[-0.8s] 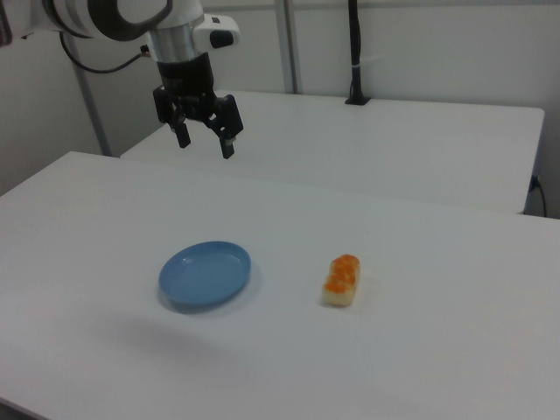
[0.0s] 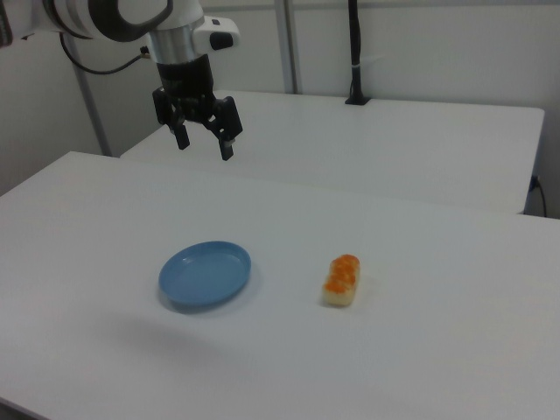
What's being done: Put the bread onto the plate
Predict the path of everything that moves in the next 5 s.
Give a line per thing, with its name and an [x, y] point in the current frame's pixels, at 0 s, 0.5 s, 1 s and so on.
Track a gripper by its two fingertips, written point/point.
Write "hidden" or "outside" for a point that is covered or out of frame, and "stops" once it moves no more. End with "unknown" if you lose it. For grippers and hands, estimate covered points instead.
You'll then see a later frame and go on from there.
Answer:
orange-topped bread: [341, 280] [341, 280] [341, 280] [341, 280] [341, 280] [330, 271] [309, 253] [267, 238] [196, 232] [198, 251] [200, 262]
gripper: [228, 158]/[188, 149] [260, 173]/[215, 167] [340, 213]/[293, 208] [367, 253]/[324, 246] [369, 271]/[330, 262] [360, 285]/[333, 279] [344, 277]/[334, 275] [267, 231]/[258, 229] [198, 237]/[191, 234] [199, 261]/[192, 258] [209, 270]/[198, 265]

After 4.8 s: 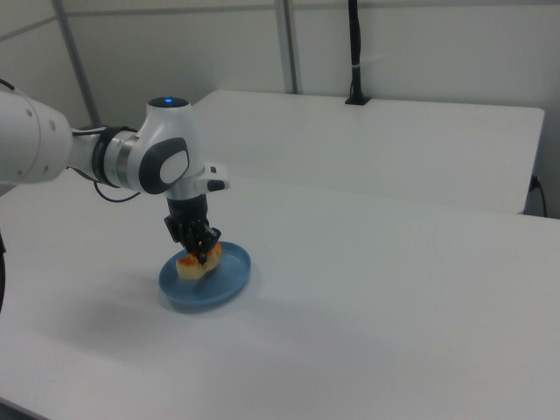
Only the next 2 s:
gripper: [204, 264]/[196, 261] [216, 270]/[192, 261] [219, 231]/[188, 220] [227, 180]/[197, 167] [229, 172]/[192, 162]

